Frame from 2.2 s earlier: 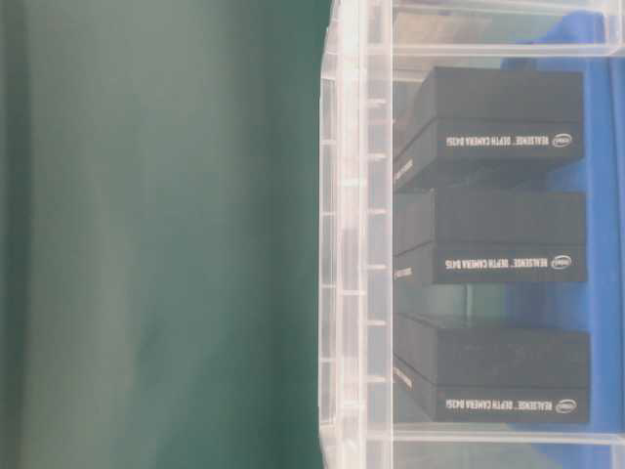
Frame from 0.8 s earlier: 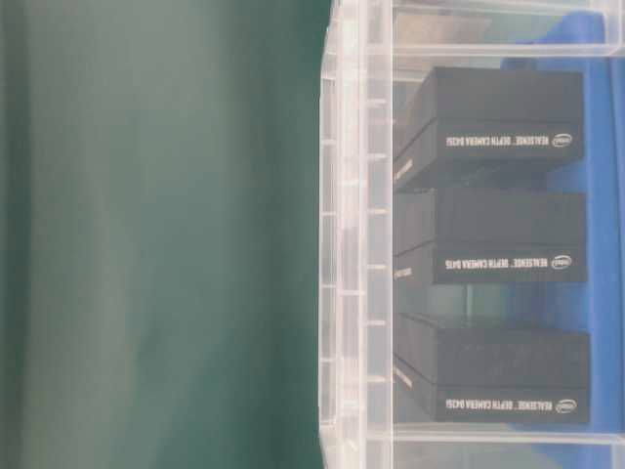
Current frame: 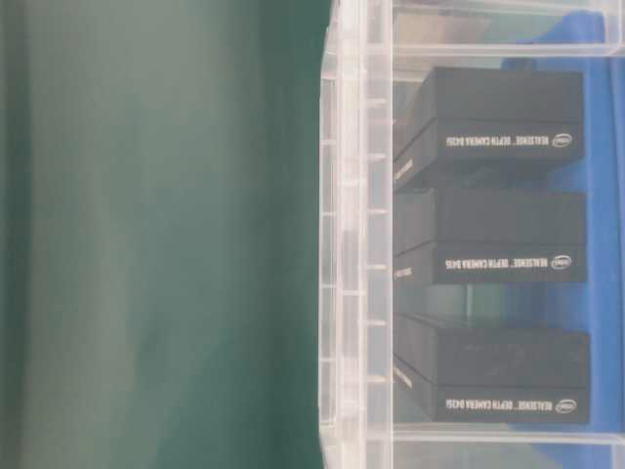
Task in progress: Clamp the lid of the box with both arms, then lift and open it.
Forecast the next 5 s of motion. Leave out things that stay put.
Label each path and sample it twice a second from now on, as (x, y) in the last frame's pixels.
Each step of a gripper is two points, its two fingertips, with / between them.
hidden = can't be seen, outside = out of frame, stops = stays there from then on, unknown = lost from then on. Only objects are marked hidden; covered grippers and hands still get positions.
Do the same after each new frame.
clear plastic box lid: (355, 244) (355, 244) (355, 244) (355, 244) (355, 244) (355, 244) (355, 244) (340, 243) (306, 241) (271, 239) (268, 237)

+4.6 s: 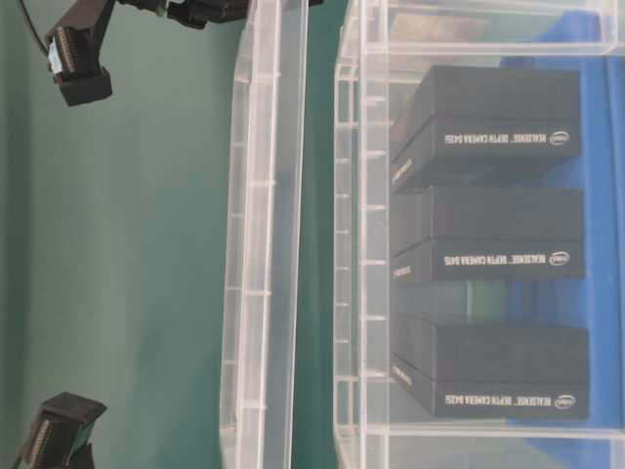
clear plastic box lid: (263, 239) (270, 236) (276, 234) (311, 237) (389, 238) (483, 237) (565, 237) (598, 241) (610, 244) hidden hidden

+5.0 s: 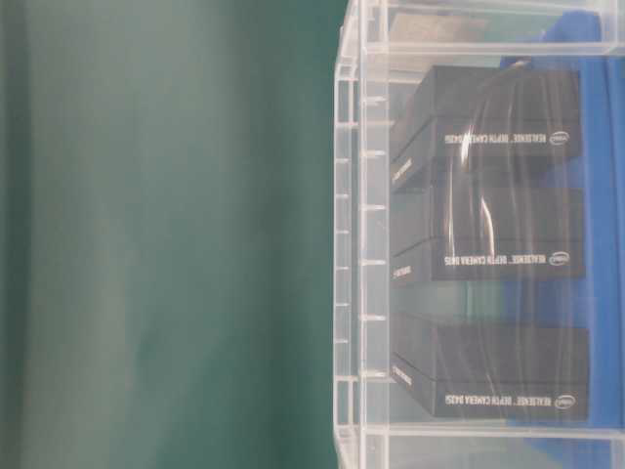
left gripper: outside outside outside (74, 452)/(86, 459) (45, 445)/(57, 452) (42, 445)/(55, 450) (55, 449)/(66, 452) stops
right gripper: outside outside outside (53, 18)/(68, 10) (73, 11)/(86, 6) (98, 14)/(109, 10) (121, 22)/(132, 19) (121, 22)/(132, 19) (121, 22)/(132, 19) (120, 23)/(131, 19) (116, 24)/(128, 19)

